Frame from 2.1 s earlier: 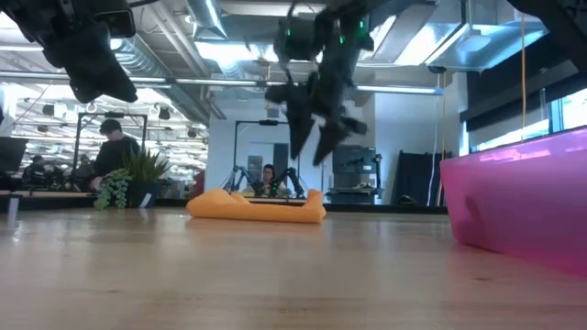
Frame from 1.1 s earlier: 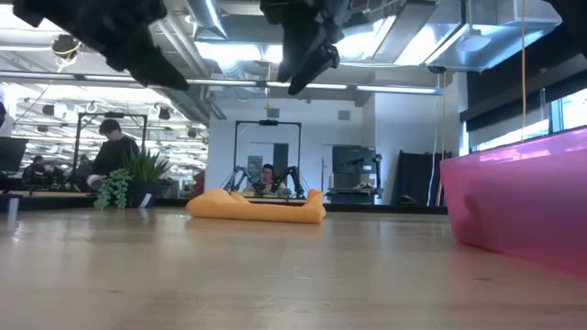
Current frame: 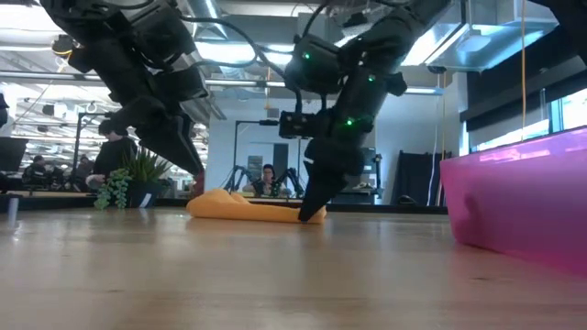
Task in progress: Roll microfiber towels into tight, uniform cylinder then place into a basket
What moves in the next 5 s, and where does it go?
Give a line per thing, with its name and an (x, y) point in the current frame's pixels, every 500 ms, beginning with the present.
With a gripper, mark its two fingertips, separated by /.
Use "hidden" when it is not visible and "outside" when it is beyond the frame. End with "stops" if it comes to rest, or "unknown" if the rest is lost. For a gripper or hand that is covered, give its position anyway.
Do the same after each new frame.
orange microfiber towel: (255, 209) (255, 209) (255, 209) (253, 209) (252, 209) (251, 209) (250, 208) (249, 208) (252, 202) stops
robot's left gripper: (202, 171)/(198, 172) (204, 171)/(201, 171) (213, 164)/(211, 164) (212, 165)/(210, 164) (211, 165)/(210, 164) (205, 188)/(202, 190) (196, 218)/(192, 222) (185, 216)/(185, 216) (220, 166)/(220, 166) (183, 172)/(183, 172) (196, 175)/(196, 175)

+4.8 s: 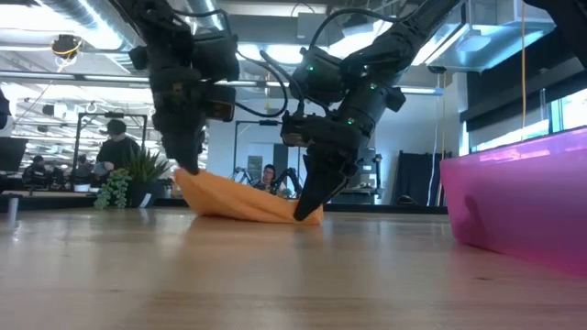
orange microfiber towel: (248, 200) (253, 204) (261, 202) (265, 205) (268, 210) (271, 205) (273, 201) (274, 204) (274, 204) (272, 202) (263, 206)
robot's left gripper: (194, 174)/(194, 174) (202, 187)/(202, 187) (234, 174)/(234, 174) (243, 184)/(243, 184) (239, 208)/(239, 208) (236, 218)/(236, 218) (228, 220)/(228, 220) (228, 220)/(228, 220) (228, 222)/(228, 222) (220, 224)/(220, 224) (216, 227)/(216, 227)
robot's right gripper: (301, 220)/(301, 220) (303, 221)/(303, 221) (303, 221)/(303, 222) (303, 222)/(303, 222) (302, 220)/(302, 221) (293, 182)/(293, 183) (309, 181)/(310, 182) (317, 179)/(317, 180) (319, 205)/(319, 206) (312, 191)/(312, 192) (307, 209)/(308, 210)

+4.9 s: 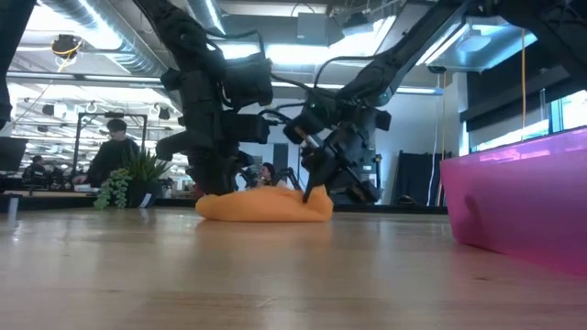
orange microfiber towel: (265, 205) (255, 209) (252, 209) stops
robot's left gripper: (216, 227)/(216, 227) (204, 214)/(204, 214) (203, 214)/(200, 215) (202, 194)/(199, 194) (212, 152)/(208, 151) (216, 150)/(212, 149) (213, 150)/(211, 150) (224, 147)/(222, 145) (210, 171)/(204, 171) (198, 195)/(193, 197) (189, 212)/(184, 214)
robot's right gripper: (305, 199)/(306, 201) (306, 216)/(308, 217) (303, 217)/(304, 218) stops

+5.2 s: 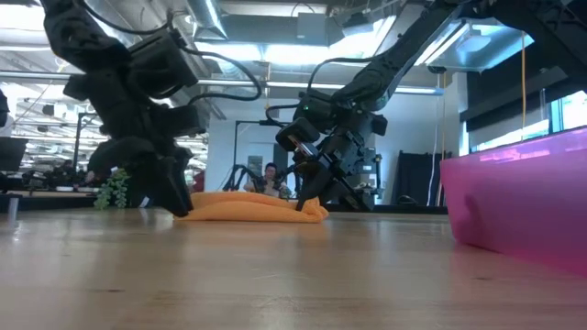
robot's left gripper: (189, 215)/(184, 217) (186, 217)/(183, 218) (175, 220)/(175, 220) (181, 217)/(181, 217) (183, 216)/(183, 216) (183, 216)/(183, 216) (177, 212)/(177, 212) (200, 173)/(200, 172) (174, 192)/(174, 192) (178, 199)/(178, 199) (178, 202)/(178, 202)
robot's right gripper: (300, 216)/(302, 217) (300, 216)/(302, 217) (300, 216)/(301, 217) (300, 216)/(302, 217) (300, 216)/(302, 217) (300, 216)/(302, 217) (300, 217)/(301, 218) (300, 217)/(301, 218) (301, 200)/(303, 201) (300, 203)/(302, 205) (296, 200)/(301, 205)

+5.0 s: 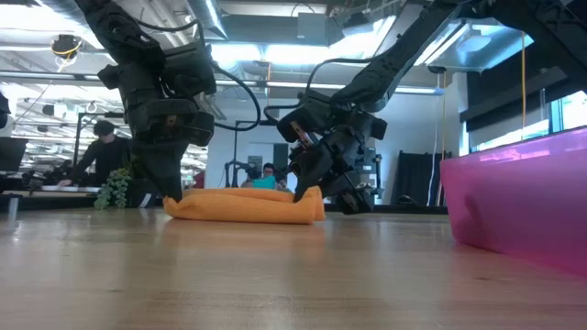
orange microfiber towel: (245, 206) (243, 206) (241, 200) (240, 199) (238, 199) (229, 205) (233, 202) (230, 201) (224, 204) (222, 204) (218, 202)
robot's left gripper: (178, 202)/(178, 202) (177, 202)/(177, 202) (173, 203)/(173, 203) (171, 204)/(171, 204) (168, 204)/(168, 204) (167, 205)/(167, 205) (166, 205)/(166, 205) (161, 209)/(161, 209) stops
robot's right gripper: (296, 200)/(301, 205) (290, 199)/(305, 214) (287, 160)/(298, 172) (291, 142)/(294, 149) (266, 175)/(267, 175) (270, 195)/(272, 193) (265, 171)/(265, 168) (269, 187)/(268, 182) (268, 208)/(266, 202) (267, 223)/(266, 217) (253, 215)/(254, 212)

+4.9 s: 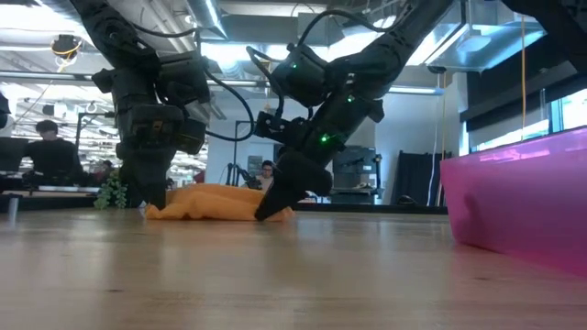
orange microfiber towel: (218, 203) (215, 201) (214, 200) (221, 203) (234, 200) (235, 198) (238, 199) (238, 201) (234, 200) (229, 198) (227, 198)
robot's left gripper: (161, 209)/(161, 209) (161, 209)/(161, 209) (161, 209)/(161, 209) (158, 210)/(158, 210) (161, 211)/(161, 211) (159, 213)/(159, 213) (164, 212)/(164, 212) (168, 211)/(168, 211) (167, 212)/(167, 212) (175, 181)/(175, 181) (180, 168)/(180, 168)
robot's right gripper: (259, 218)/(259, 216) (251, 213)/(252, 210) (247, 209)/(249, 208) (263, 221)/(263, 221) (267, 178)/(267, 178) (266, 175)/(266, 176) (268, 168)/(269, 169) (269, 187)/(270, 188) (267, 205)/(268, 206) (271, 210)/(271, 211) (272, 213)/(273, 214)

